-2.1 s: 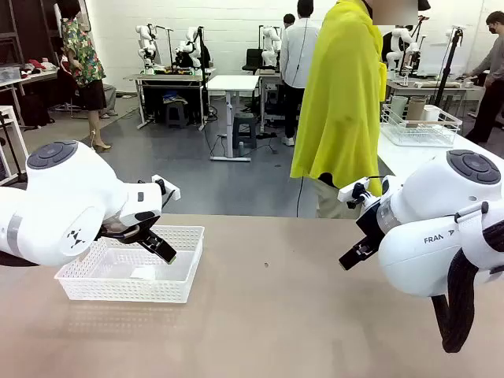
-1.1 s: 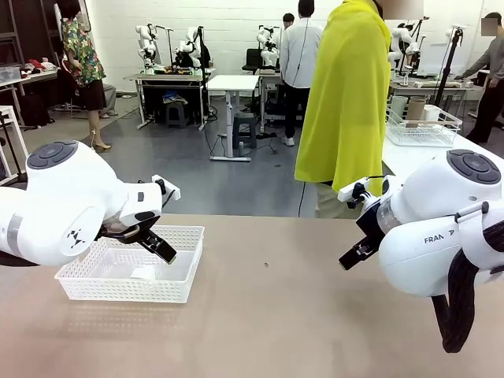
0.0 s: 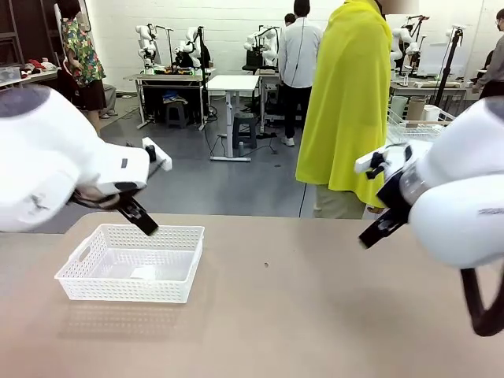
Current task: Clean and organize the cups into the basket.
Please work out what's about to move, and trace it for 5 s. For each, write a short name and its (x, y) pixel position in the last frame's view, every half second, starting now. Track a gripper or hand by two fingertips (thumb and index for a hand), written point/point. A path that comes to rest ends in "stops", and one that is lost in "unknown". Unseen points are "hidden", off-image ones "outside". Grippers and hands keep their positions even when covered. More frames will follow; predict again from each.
brown cup: (414, 113) (414, 113) (414, 112) (414, 111) (421, 77) (427, 80) (426, 85) (422, 81) (418, 84) (419, 88) (421, 91)
blue cloth: hidden (457, 167) (459, 162) (462, 155) (447, 115) (433, 94) (426, 106) (425, 98) (430, 111) (429, 110) (426, 106)
hand on the left: outside outside outside (421, 100)/(425, 98) (428, 71)/(425, 68) (416, 75)/(421, 74) (432, 69)/(428, 76) (419, 68)/(424, 71) outside outside outside
hand on the right: (384, 206)/(381, 212) outside outside (471, 117)/(469, 125) (454, 80)/(458, 87) (416, 82)/(422, 91) (417, 84)/(423, 90) (420, 80)/(424, 87) (425, 77)/(430, 83) (430, 76)/(435, 82) (434, 76)/(439, 82)
robot's left gripper: (154, 232)/(131, 209) (124, 223)/(102, 191) (126, 221)/(102, 197) (86, 161)/(75, 179) (23, 160)/(14, 194) outside outside outside stops
robot's right gripper: (391, 225)/(363, 244) (455, 219)/(421, 245) (447, 223)/(413, 238) (485, 227)/(472, 201) outside outside outside outside stops

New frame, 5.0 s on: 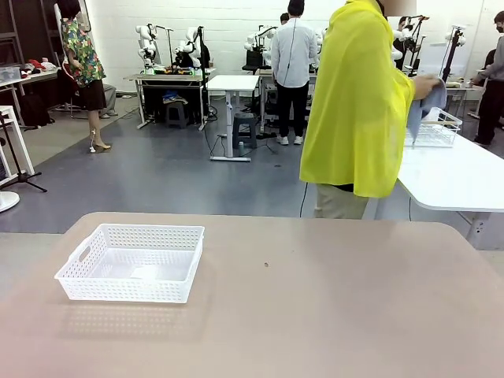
brown cup: (421, 91) (422, 99) (426, 109) (419, 170) (397, 251) (380, 266) stops
blue cloth: (426, 106) (423, 124) (420, 139) (418, 142) (416, 140) (414, 139) (410, 137) (387, 134) (383, 136) (394, 134) (406, 131)
hand on the left: outside outside outside outside (434, 111)/(430, 106) (429, 111)/(426, 105) (423, 109)/(421, 103) (399, 99)/(400, 103) (395, 100)/(393, 105) (407, 100)/(404, 106) (419, 100)/(416, 107)
hand on the right: (434, 76)/(439, 82) (435, 86)/(440, 90) (439, 99)/(446, 104) (434, 150)/(428, 163) (415, 216)/(388, 237) (428, 203)/(412, 218) (474, 150)/(480, 161) (402, 114)/(405, 121) (394, 116)/(395, 124) (408, 115)/(410, 121) (422, 114)/(425, 119)
robot's left gripper: outside outside outside outside outside outside outside (9, 188)/outside (56, 217)/(14, 226) (60, 219)/(19, 228) (64, 221)/(24, 229)
robot's right gripper: outside outside outside outside outside outside outside outside (495, 279)/outside (493, 280)/outside (472, 273)/(487, 291)

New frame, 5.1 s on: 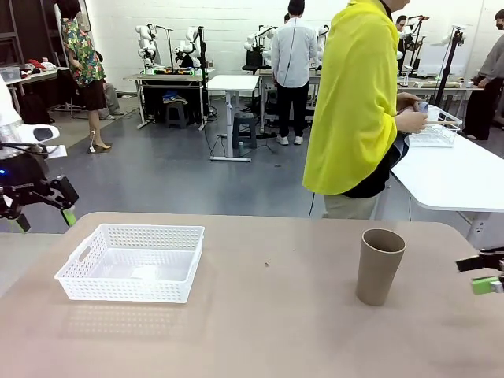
blue cloth: (408, 131) (409, 132) (413, 129) (414, 127) (415, 122) (419, 113) (422, 103) (418, 101) (412, 102) (411, 99) (414, 97)
hand on the right: (424, 114)/(428, 119) (424, 106)/(426, 112) (427, 90)/(427, 99) (430, 84)/(429, 94) (427, 84)/(427, 94) (419, 81)/(421, 89) (412, 78)/(415, 85) (406, 78)/(410, 85) stops
robot's left gripper: (69, 223)/(29, 230) (92, 236)/(54, 240) (92, 236)/(53, 240) (92, 236)/(53, 240) (94, 238)/(59, 237) (97, 243)/(65, 237) (93, 250)/(61, 244) (90, 263)/(57, 258) (88, 270)/(54, 266) (78, 275)/(69, 274) (79, 277)/(66, 275)
robot's right gripper: (461, 269)/(475, 288) (427, 260)/(437, 282) (424, 259)/(435, 281) (425, 259)/(436, 282) (416, 264)/(431, 294) (406, 254)/(412, 278) (384, 260)/(391, 284) (373, 265)/(381, 288) (365, 267)/(375, 290) (361, 277)/(363, 282) (361, 272)/(368, 286)

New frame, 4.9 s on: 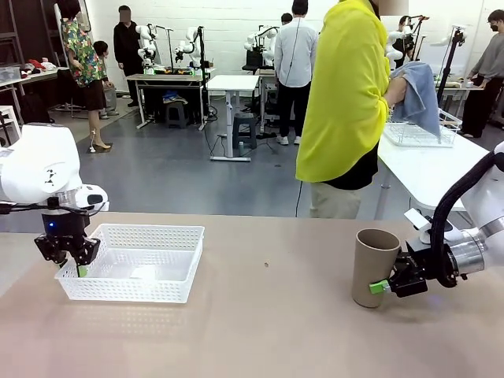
white plastic basket: (132, 263) (131, 263) (148, 261) (189, 255) (221, 256) (245, 264) (258, 269) stops
brown cup: (375, 267) (379, 267) (421, 256) (487, 220) (502, 188) (502, 181) (502, 180) (495, 180) (479, 182) (370, 190) (343, 220)
hand on the right: (403, 76)/(408, 83) (404, 78)/(409, 85) (406, 77)/(410, 85) (409, 76)/(412, 84) (410, 79)/(415, 86) (414, 77)/(418, 85) (415, 78)/(419, 86) (411, 78)/(416, 86) (409, 79)/(414, 86) (408, 81)/(413, 87) outside
robot's left gripper: (81, 276)/(65, 274) (74, 276)/(72, 275) (88, 270)/(86, 269) (138, 264)/(136, 264) (170, 269)/(167, 269) (191, 274)/(188, 274) (200, 278)/(198, 277) stops
robot's right gripper: (361, 274)/(366, 285) (362, 273)/(368, 285) (399, 267)/(410, 289) (491, 220)/(502, 243) (502, 188)/outside outside outside outside (449, 190)/(464, 211) (377, 197)/(386, 217) (346, 225)/(354, 245)

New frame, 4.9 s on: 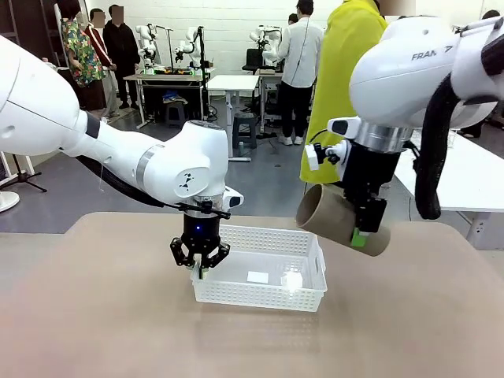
brown cup: (343, 220) (346, 218) (324, 221) (288, 230) (284, 243) (280, 255) (280, 264) (283, 271) (283, 275) stops
blue cloth: hidden hidden (421, 107) (420, 109) hidden hidden hidden hidden hidden hidden (423, 121)
hand on the right: outside outside outside outside outside outside outside (398, 77)/(402, 82) (405, 77)/(409, 83) (418, 78)/(421, 84) (430, 79)/(434, 86)
robot's right gripper: (349, 223)/(358, 244) (352, 221)/(361, 242) (329, 221)/(337, 243) (295, 228)/(301, 250) (291, 244)/(297, 264) (285, 258)/(291, 277) (287, 266)/(293, 285) (288, 267)/(294, 288) (290, 265)/(296, 286) (315, 212)/(321, 235) (394, 238)/(408, 264)

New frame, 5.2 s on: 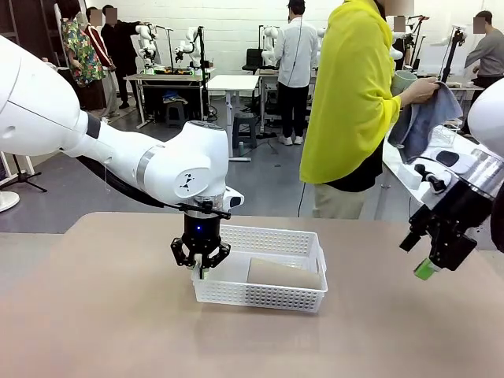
green cup: (402, 87) (410, 97) (424, 124) (415, 186) (396, 248) (391, 269) stops
blue cloth: (423, 121) (421, 122) (418, 129) (419, 133) (421, 135) (419, 134) (414, 132) (406, 129) (398, 126) (403, 129) (413, 134)
hand on the left: outside outside (436, 98)/(428, 100) (437, 101)/(429, 102) (439, 104)/(431, 105) (438, 103)/(430, 104) (431, 100)/(424, 102) (421, 98)/(416, 100) (412, 96)/(408, 99) (417, 96)/(414, 99) (428, 96)/(425, 99)
hand on the right: (436, 79)/(439, 87) (430, 84)/(439, 94) (446, 106)/(455, 117) (436, 159)/(436, 184) (417, 215)/(397, 237) (426, 226)/(377, 233) (429, 196)/(381, 198) (422, 155)/(395, 159) (414, 114)/(409, 120) (420, 98)/(423, 104) (431, 98)/(434, 103)
robot's right gripper: (405, 250)/(419, 276) (400, 243)/(415, 269) (455, 195)/(472, 222) outside outside outside outside outside (447, 273)/(472, 299) (438, 277)/(461, 303) (433, 275)/(455, 301)

